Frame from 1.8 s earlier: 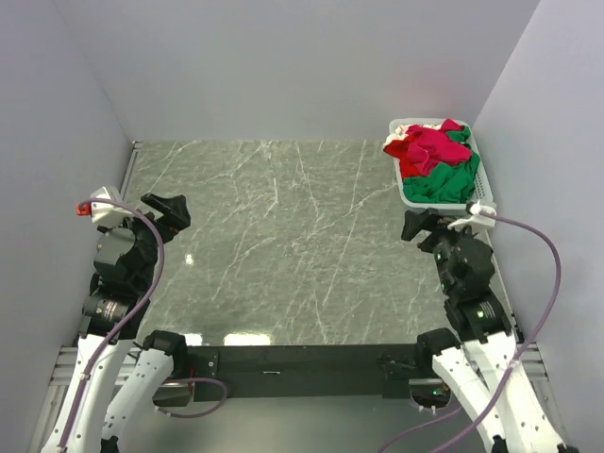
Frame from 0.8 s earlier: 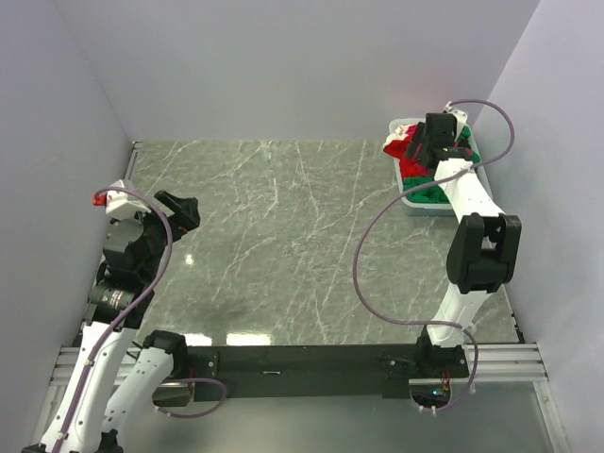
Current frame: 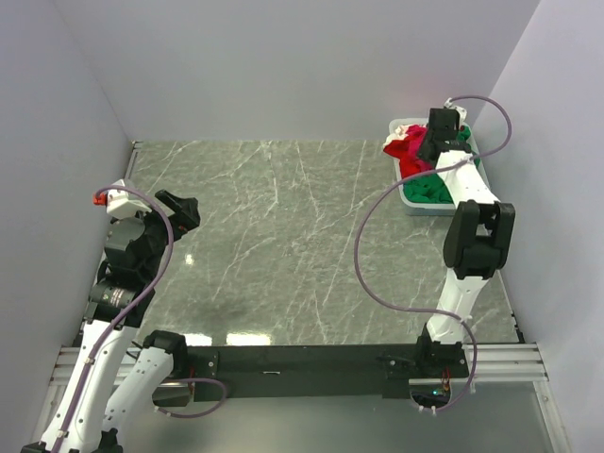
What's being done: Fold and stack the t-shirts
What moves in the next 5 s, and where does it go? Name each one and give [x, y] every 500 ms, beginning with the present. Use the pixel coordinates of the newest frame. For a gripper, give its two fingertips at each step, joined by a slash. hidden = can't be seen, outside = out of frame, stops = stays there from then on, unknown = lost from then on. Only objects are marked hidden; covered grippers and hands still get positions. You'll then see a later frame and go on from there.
crimson pink t-shirt: [435, 145] [457, 133] [458, 121] [404, 141] [356, 187] [325, 268] [306, 319] [306, 319] [306, 319] [306, 316] [316, 306]
robot's left gripper: [165, 214]/[194, 199] [165, 214]/[194, 199] [164, 214]/[193, 199] [163, 214]/[193, 199] [161, 214]/[191, 198] [175, 214]/[203, 200] [198, 229]/[228, 217] [193, 234]/[222, 220] stops
robot's right gripper: [428, 156]/[428, 156] [480, 101]/[480, 101] [487, 22]/[487, 22] [417, 39]/[417, 39] [387, 76]/[387, 76] [350, 202]/[378, 203] [309, 236]/[335, 230] [267, 276]/[290, 263] [268, 295]/[290, 282] [280, 284]/[281, 284] [338, 216]/[338, 216]

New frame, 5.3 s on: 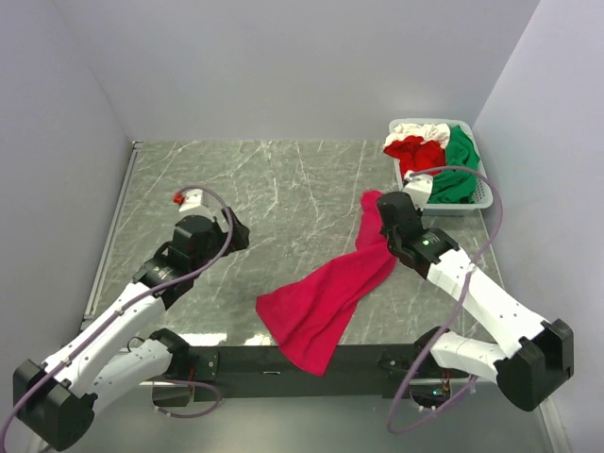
crimson pink t-shirt: [335, 290] [335, 290] [335, 290] [335, 290] [329, 260] [316, 210] [305, 239] [298, 242] [299, 241] [302, 243] [307, 249]
robot's left gripper: [218, 237]/[248, 230] [237, 272]/[260, 268] [247, 291]/[268, 288] [257, 296]/[268, 294] [258, 241]/[258, 241] [208, 216]/[208, 216] [208, 239]/[213, 238] [202, 245]/[233, 236] [207, 247]/[238, 238] [205, 251]/[236, 241] [205, 260]/[233, 250]
robot's right gripper: [395, 219]/[395, 219] [402, 230]/[402, 230] [400, 232]/[400, 232] [398, 233]/[398, 233] [390, 197]/[390, 197] [383, 211]/[383, 211] [330, 257]/[355, 255] [332, 258]/[355, 256] [337, 262]/[356, 262] [362, 248]/[362, 248] [392, 248]/[392, 248]

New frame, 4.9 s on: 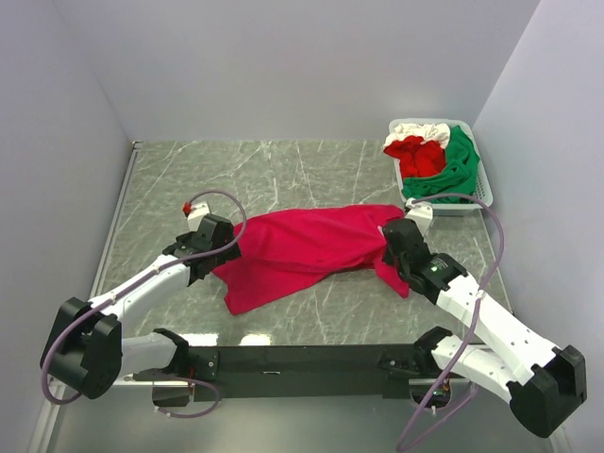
crimson pink t-shirt: [307, 249] [307, 249] [307, 249] [307, 249] [307, 249] [307, 249] [307, 249] [307, 249] [307, 249] [306, 248] [301, 238]
robot's left gripper: [203, 260]/[232, 250] [220, 269]/[243, 261] [226, 268]/[244, 262] [228, 266]/[249, 259] [230, 270]/[248, 265] [234, 264]/[238, 263] [233, 261]/[236, 261] [226, 264]/[238, 261] [232, 262]/[234, 262] [223, 244]/[223, 244] [203, 208]/[203, 208]
robot's right gripper: [392, 247]/[392, 247] [391, 248]/[391, 248] [391, 247]/[391, 247] [390, 248]/[390, 248] [390, 250]/[390, 250] [390, 249]/[390, 249] [390, 249]/[390, 249] [390, 249]/[390, 249] [391, 249]/[391, 249] [393, 242]/[393, 242] [398, 202]/[398, 202]

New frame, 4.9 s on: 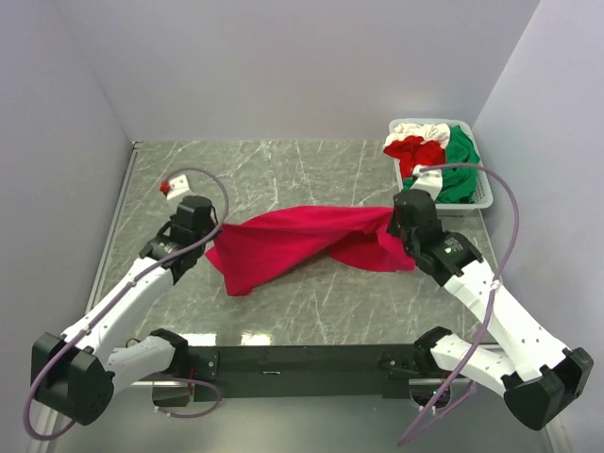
crimson pink t-shirt: [305, 243] [285, 222] [296, 234] [300, 238] [300, 238] [300, 238] [300, 237] [294, 232] [290, 216] [297, 254] [299, 251]
robot's left gripper: [209, 222]/[209, 222] [151, 173]/[151, 173] [169, 203]/[169, 203] [170, 203]/[170, 203] [171, 203]/[171, 203] [172, 203]/[172, 203] [172, 203]/[172, 203] [167, 202]/[167, 202] [105, 143]/[105, 143] [44, 150]/[44, 150] [173, 135]/[173, 135]
robot's right gripper: [397, 214]/[397, 214] [376, 197]/[376, 197] [344, 247]/[352, 247] [341, 253]/[353, 253] [342, 249]/[354, 249] [340, 251]/[351, 250] [350, 245]/[350, 245] [378, 221]/[378, 221] [458, 150]/[458, 150] [559, 169]/[559, 169] [425, 131]/[425, 131]

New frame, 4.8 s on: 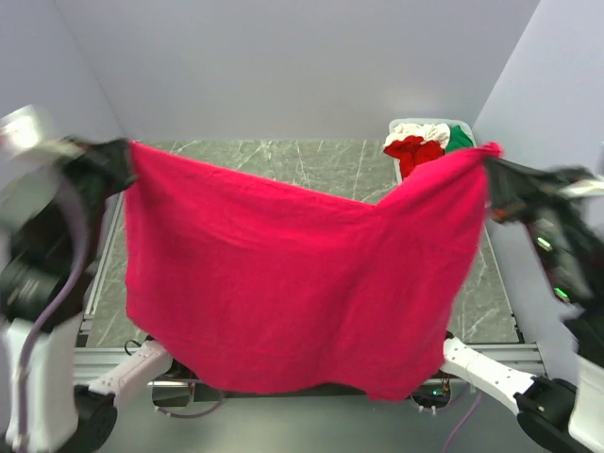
crimson pink t-shirt: [300, 272] [297, 219] [302, 146] [300, 201] [303, 273] [287, 281] [276, 281] [276, 281] [276, 281] [275, 278] [272, 273]
robot's left gripper: [126, 137]/[126, 137] [179, 123]/[179, 123] [145, 100]/[145, 100] [37, 126]/[37, 126] [128, 135]/[128, 135] [152, 201]/[180, 185] [166, 192]/[194, 174] [195, 215]/[221, 200] [200, 225]/[223, 210] [197, 214]/[218, 198] [195, 202]/[216, 186]
robot's right gripper: [483, 150]/[483, 150] [381, 110]/[381, 110] [431, 87]/[431, 87] [546, 122]/[546, 122] [420, 98]/[420, 98] [322, 154]/[345, 150] [329, 166]/[355, 163] [325, 208]/[348, 207] [322, 221]/[345, 221] [327, 212]/[348, 213] [321, 192]/[342, 193]

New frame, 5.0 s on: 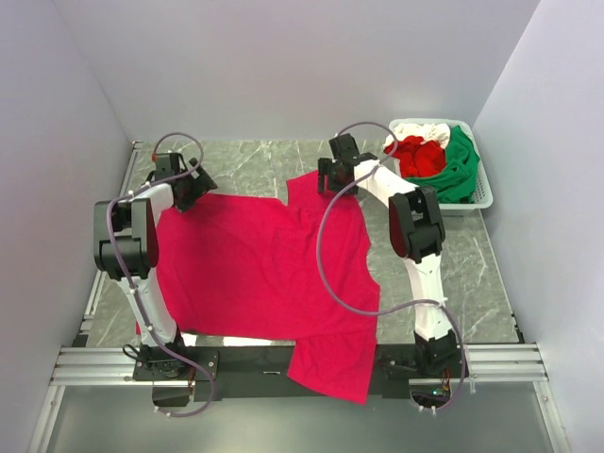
crimson pink t-shirt: [272, 273] [271, 271] [271, 271] [271, 271] [271, 271] [276, 265] [281, 256] [286, 247] stops
robot's left gripper: [195, 203]/[216, 186] [192, 184]/[214, 168] [209, 198]/[234, 184] [217, 208]/[240, 193] [218, 207]/[240, 191] [216, 207]/[239, 192] [220, 208]/[243, 194] [225, 195]/[247, 181] [223, 186]/[246, 172] [202, 215]/[227, 201] [205, 220]/[230, 207]
robot's right gripper: [321, 193]/[342, 194] [328, 180]/[350, 181] [342, 193]/[363, 193] [344, 194]/[360, 195] [349, 194]/[354, 195] [354, 188]/[354, 188] [356, 170]/[356, 170] [364, 158]/[364, 158] [353, 158]/[371, 162] [329, 175]/[349, 175] [330, 205]/[349, 206]

